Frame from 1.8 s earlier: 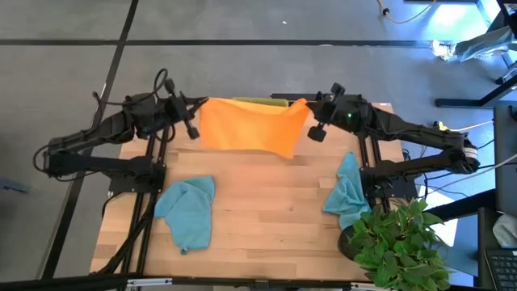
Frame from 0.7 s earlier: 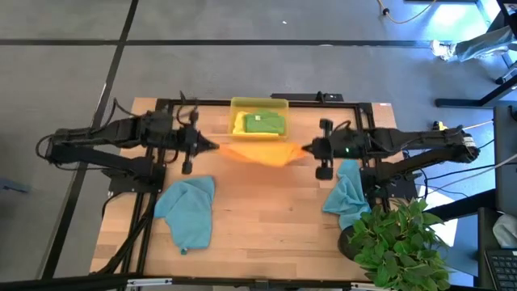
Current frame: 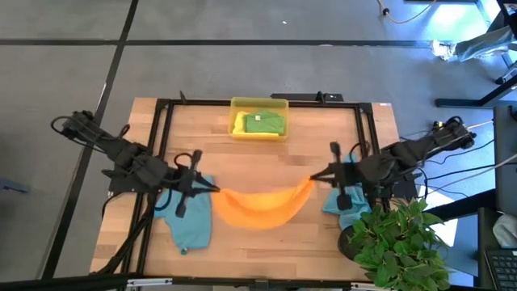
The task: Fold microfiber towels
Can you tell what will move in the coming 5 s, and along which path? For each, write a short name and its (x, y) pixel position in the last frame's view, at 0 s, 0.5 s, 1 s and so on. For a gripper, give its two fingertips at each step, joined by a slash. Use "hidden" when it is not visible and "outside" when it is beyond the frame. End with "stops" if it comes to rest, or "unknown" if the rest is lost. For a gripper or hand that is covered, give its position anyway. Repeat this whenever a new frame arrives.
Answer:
orange microfiber towel: (263, 207) (266, 182) (261, 174) (260, 170) (258, 172) (258, 175) (258, 175) (258, 175) (260, 175) (264, 174) (267, 173)
robot's left gripper: (220, 190)/(220, 190) (221, 166)/(221, 166) (217, 156)/(217, 156) (218, 141)/(218, 141) (217, 161)/(217, 161) (217, 176)/(217, 176) (217, 183)/(217, 184) (225, 176)/(224, 181) (227, 182)/(227, 186) (228, 187)/(228, 187) (228, 180)/(228, 180)
robot's right gripper: (310, 178)/(310, 178) (314, 159)/(314, 159) (308, 150)/(308, 150) (303, 135)/(303, 135) (303, 158)/(303, 158) (305, 171)/(305, 171) (304, 180)/(303, 174) (302, 168)/(303, 161) (299, 159)/(299, 159) (294, 154)/(294, 153) (304, 161)/(304, 161)

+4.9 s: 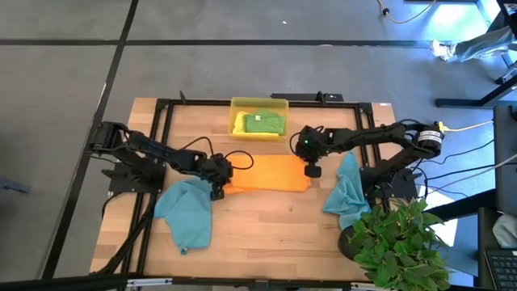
orange microfiber towel: (267, 173) (270, 175) (269, 183) (267, 185) (267, 186) (267, 188) (265, 192) (264, 192) (262, 193) stops
robot's left gripper: (228, 182)/(228, 182) (230, 170)/(230, 171) (244, 163)/(244, 166) (236, 178)/(235, 180) (227, 169)/(227, 170) (235, 162)/(235, 163) (242, 168)/(242, 170) (251, 195)/(251, 196) (262, 218)/(262, 218) (259, 224)/(259, 224) (246, 226)/(246, 226)
robot's right gripper: (301, 159)/(301, 159) (310, 177)/(310, 177) (306, 210)/(305, 210) (289, 191)/(288, 191) (302, 198)/(302, 198) (297, 216)/(297, 216) (289, 221)/(289, 221) (270, 181)/(270, 181) (265, 168)/(265, 168) (268, 162)/(268, 162) (278, 171)/(278, 171)

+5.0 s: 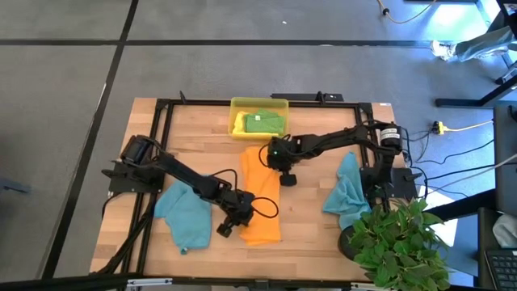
orange microfiber towel: (261, 196) (262, 198) (263, 198) (263, 198) (263, 198) (263, 195) (263, 191) (263, 187) (263, 184) stops
robot's left gripper: (246, 226)/(246, 226) (250, 218)/(249, 220) (249, 229)/(247, 233) (251, 231)/(249, 235) (253, 231)/(250, 235) (253, 230)/(251, 234) (253, 230)/(251, 234) (251, 231)/(247, 239) (251, 224)/(247, 234) (249, 216)/(248, 227) (244, 217)/(244, 228)
robot's right gripper: (278, 171)/(278, 171) (276, 173)/(276, 173) (279, 206)/(279, 205) (283, 235)/(275, 223) (279, 244)/(271, 234) (275, 245)/(267, 236) (270, 237)/(269, 236) (264, 228)/(264, 227) (262, 216)/(262, 216) (261, 211)/(261, 211) (261, 210)/(261, 210)

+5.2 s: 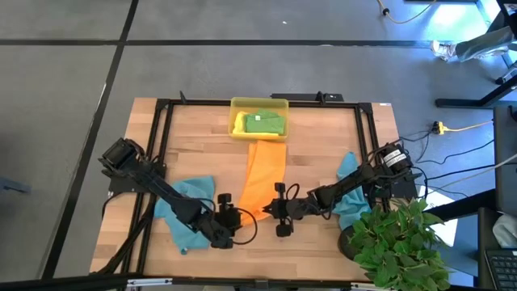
orange microfiber towel: (263, 183) (263, 183) (263, 183) (262, 183) (258, 202) (259, 201) (260, 195) (261, 189) (260, 184) stops
robot's left gripper: (241, 214)/(242, 225) (240, 219)/(241, 230) (240, 220)/(241, 231) (239, 221)/(239, 228) (242, 242)/(242, 242) (239, 231)/(239, 231) (244, 202)/(244, 202) (240, 179)/(240, 179) (240, 172)/(240, 173) (238, 164)/(238, 168) (242, 162)/(242, 167)
robot's right gripper: (261, 211)/(261, 210) (261, 211)/(261, 211) (261, 211)/(261, 211) (261, 213)/(261, 213) (269, 239)/(269, 239) (266, 225)/(266, 224) (266, 197)/(266, 197) (266, 173)/(266, 173) (263, 168)/(263, 166) (262, 167)/(264, 163) (266, 160)/(271, 153)

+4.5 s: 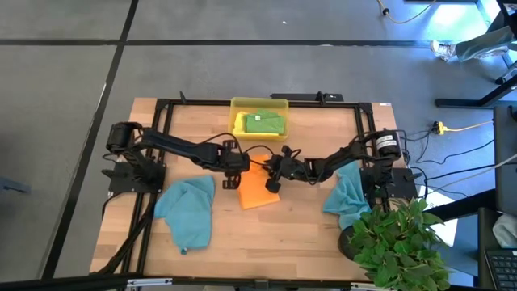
orange microfiber towel: (258, 183) (258, 183) (258, 182) (259, 179) (259, 176) stops
robot's left gripper: (238, 164)/(238, 168) (242, 162)/(242, 167) (254, 169)/(254, 173) (249, 164)/(249, 165) (254, 165)/(254, 165) (258, 192)/(258, 193) (251, 196)/(249, 202) (250, 195)/(247, 204) (250, 194)/(246, 203) (251, 190)/(247, 200) (249, 192)/(247, 197)
robot's right gripper: (262, 167)/(264, 163) (266, 160)/(271, 153) (262, 174)/(263, 167) (263, 159)/(263, 159) (262, 155)/(262, 154) (269, 185)/(268, 181) (282, 197)/(276, 184) (285, 196)/(280, 184) (285, 195)/(280, 183) (284, 194)/(280, 182) (284, 200)/(279, 188)

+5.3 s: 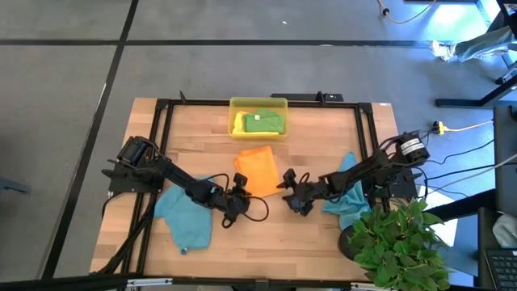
orange microfiber towel: (258, 172) (258, 172) (259, 173) (259, 179) (258, 199) (256, 202) (254, 205) (253, 197) (253, 195) stops
robot's left gripper: (248, 195)/(248, 196) (248, 196)/(248, 196) (248, 196)/(248, 196) (248, 209)/(248, 209) (245, 221)/(245, 221) (244, 231)/(244, 231) (239, 220)/(239, 220) (236, 194)/(236, 194) (235, 191)/(235, 191) (236, 185)/(236, 190) (235, 194)/(234, 199)
robot's right gripper: (283, 198)/(277, 187) (281, 190)/(276, 181) (280, 188)/(277, 183) (283, 203)/(283, 202) (279, 218)/(279, 218) (278, 228)/(278, 228) (269, 208)/(269, 207) (267, 187)/(267, 186) (266, 183)/(265, 181) (266, 180)/(266, 173) (271, 197)/(267, 185)

